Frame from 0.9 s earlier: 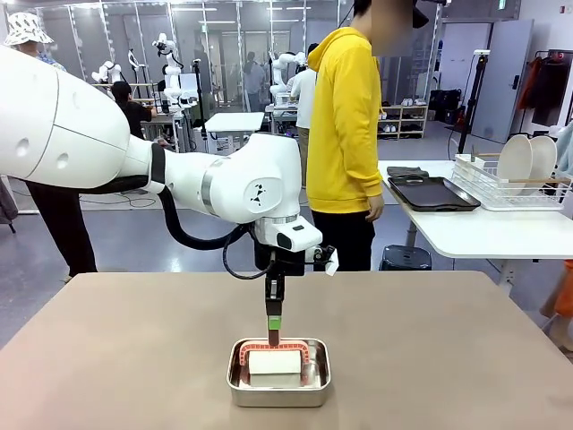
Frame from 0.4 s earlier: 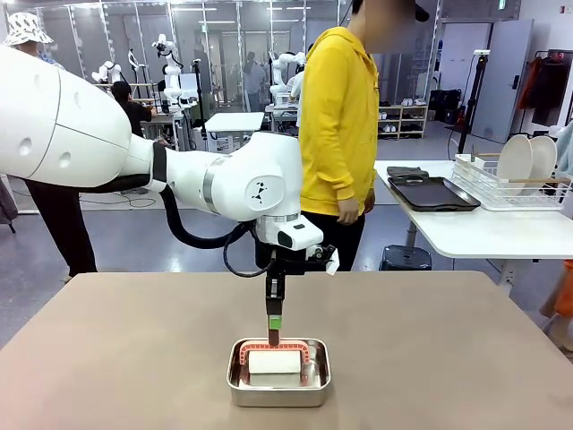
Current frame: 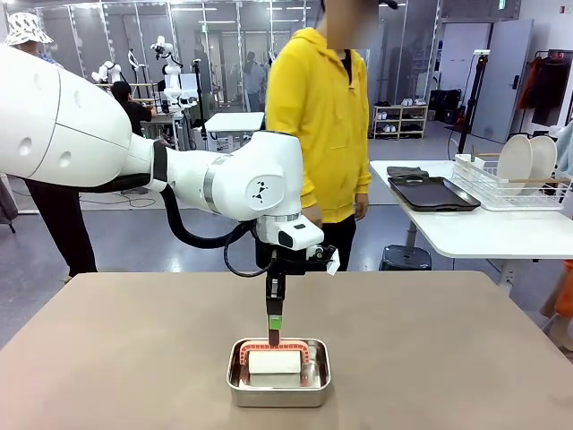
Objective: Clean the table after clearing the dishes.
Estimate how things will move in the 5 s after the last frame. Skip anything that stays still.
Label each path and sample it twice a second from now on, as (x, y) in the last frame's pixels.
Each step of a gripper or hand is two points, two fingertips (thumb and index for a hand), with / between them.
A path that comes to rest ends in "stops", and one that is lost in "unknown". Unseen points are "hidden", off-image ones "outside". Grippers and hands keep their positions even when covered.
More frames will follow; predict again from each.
human hand on the left: (321, 227)/(313, 232) (226, 248)/(222, 252) (224, 240)/(222, 245) (235, 249)/(234, 255) (247, 255)/(245, 261) (230, 260)/(228, 266) (216, 264)/(214, 270) (219, 265)/(217, 271) (220, 265)/(218, 271) (223, 265)/(221, 271) (225, 265)/(223, 271)
human hand on the right: (356, 213)/(356, 219) (329, 225)/(331, 231) (316, 239)/(318, 245) (326, 254)/(328, 260) (337, 262)/(338, 269) (327, 263)/(329, 270) (310, 264)/(313, 271) (310, 264)/(312, 271) (313, 264)/(315, 271) stops
robot's left gripper: (276, 327)/(277, 321) (273, 325)/(277, 306) (254, 297)/(257, 275) (220, 263)/(216, 246) (157, 255)/(149, 244) (116, 261)/(112, 253) (127, 258)/(122, 250) (126, 258)/(121, 250) (58, 202)/(63, 217) outside outside

